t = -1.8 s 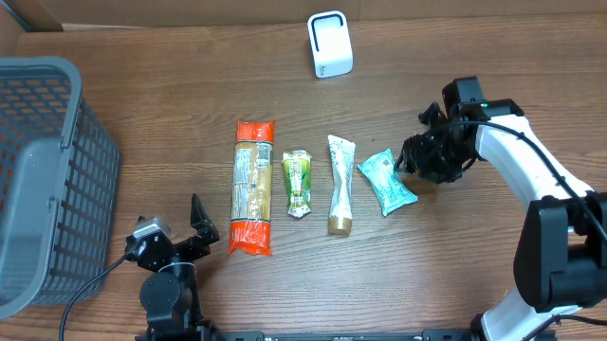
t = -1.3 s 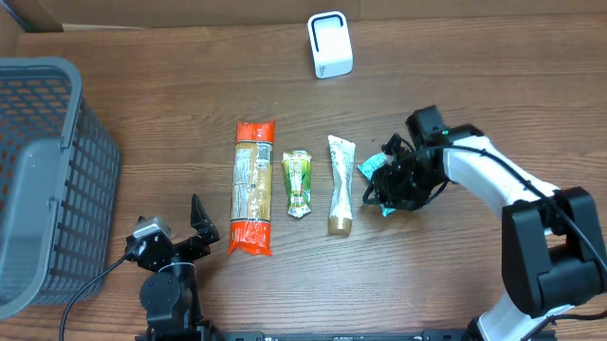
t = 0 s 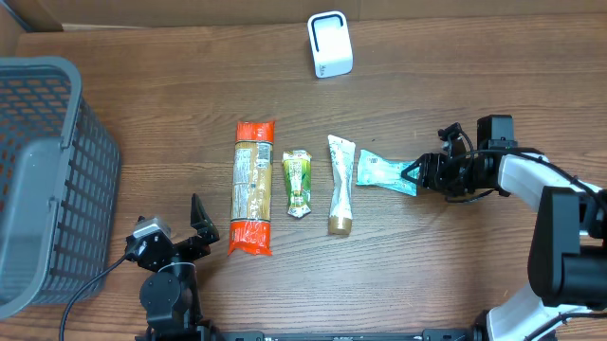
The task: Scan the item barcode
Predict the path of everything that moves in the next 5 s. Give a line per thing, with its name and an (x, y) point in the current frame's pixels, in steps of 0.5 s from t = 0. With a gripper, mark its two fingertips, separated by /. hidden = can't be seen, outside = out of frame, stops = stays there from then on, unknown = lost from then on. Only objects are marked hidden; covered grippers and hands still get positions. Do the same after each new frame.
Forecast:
teal packet: (387, 172) (379, 175) (381, 170) (398, 152) (382, 160) (369, 109) (365, 16) (347, 27) (351, 31) (405, 55) (458, 78)
right gripper: (401, 174)/(410, 180) (393, 178)/(401, 184) (395, 174)/(403, 179) (413, 157)/(420, 162) (397, 162)/(403, 167) (375, 110)/(382, 114) (358, 18)/(365, 21) (357, 26)/(360, 31) (357, 28)/(360, 34) (414, 59)/(418, 65) (470, 90)/(475, 96)

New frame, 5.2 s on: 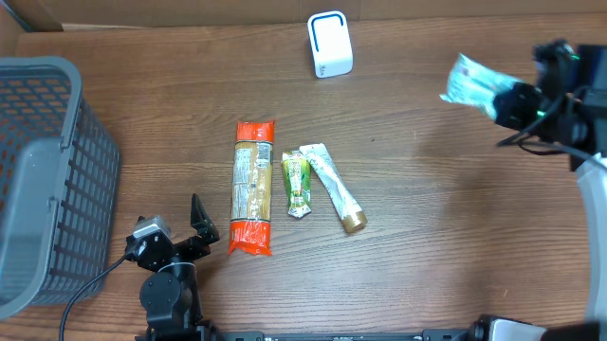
teal packet: (480, 87) (480, 135) (474, 152) stops
right gripper: (493, 102)/(498, 108) (495, 138)/(502, 146) (499, 138)/(512, 154) (479, 130)/(497, 145) (455, 130)/(475, 142) (443, 132)/(463, 143) stops

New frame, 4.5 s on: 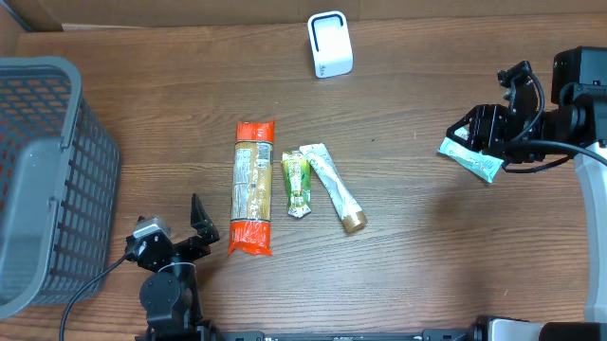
white tube with gold cap: (334, 188) (334, 188) (334, 188) (334, 188) (334, 188) (334, 188) (334, 188) (336, 188) (376, 175) (387, 166) (392, 162)
right gripper: (447, 133)/(465, 144) (447, 133)/(465, 144) (448, 133)/(466, 144) (449, 133)/(467, 144) (402, 150)/(419, 161) (356, 167)/(372, 177) (328, 188)/(343, 192) (328, 200)/(349, 201) (372, 194)/(388, 194) (338, 207)/(359, 210) (339, 187)/(361, 190)

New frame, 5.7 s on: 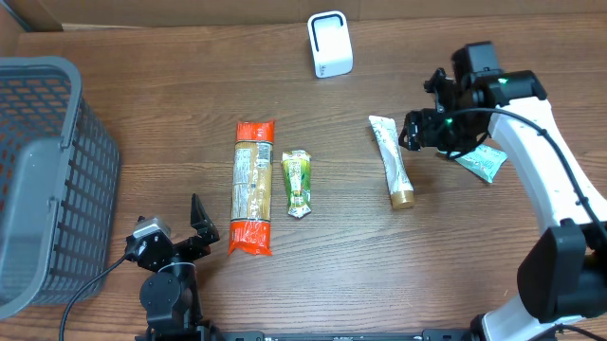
white tube with gold cap: (392, 162) (392, 163) (392, 164) (395, 163) (397, 157) (366, 170) (366, 171) (368, 172) (370, 173) (373, 177) (380, 182)
right gripper: (399, 142)/(412, 148) (397, 154)/(410, 160) (395, 166)/(409, 172) (394, 179)/(409, 184) (388, 184)/(405, 190) (350, 151)/(373, 176) (333, 141)/(362, 162) (347, 158)/(370, 174) (361, 176)/(378, 186) (366, 184)/(379, 190) (359, 177)/(373, 182)

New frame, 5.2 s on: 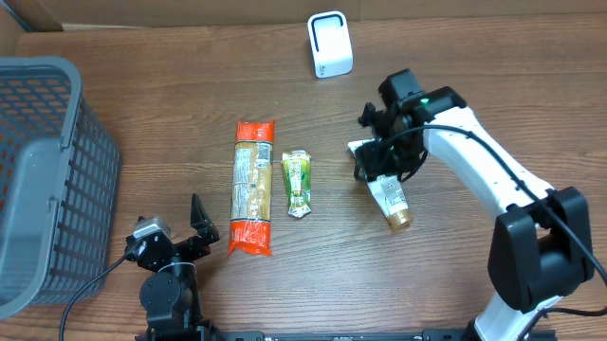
white tube with gold cap: (382, 185) (383, 182) (386, 150) (387, 124) (387, 120) (384, 112) (378, 107) (378, 105) (377, 99) (379, 105) (375, 143)
right gripper: (356, 174)/(370, 179) (349, 217)/(370, 220) (373, 177)/(389, 184) (372, 134)/(379, 144) (382, 116)/(392, 129) (388, 121)/(399, 134) (358, 160)/(370, 167) (362, 113)/(366, 128) (358, 99)/(366, 117) (363, 105)/(377, 117) (361, 139)/(376, 144)

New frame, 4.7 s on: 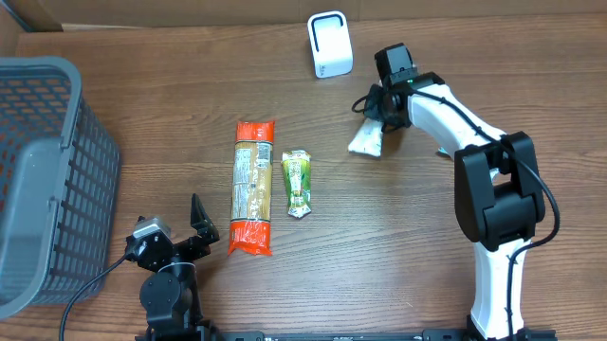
white tube with gold cap: (381, 112) (371, 164) (367, 185) (361, 172) (348, 142) (328, 87) (335, 59) (342, 41) (349, 29) (354, 24) (350, 42)
right gripper: (367, 114)/(381, 123) (357, 156)/(373, 158) (364, 185)/(379, 184) (364, 182)/(376, 182) (348, 158)/(359, 160) (329, 113)/(339, 117) (335, 94)/(344, 101) (349, 73)/(357, 82) (367, 49)/(377, 60) (378, 36)/(390, 48) (366, 47)/(376, 56)

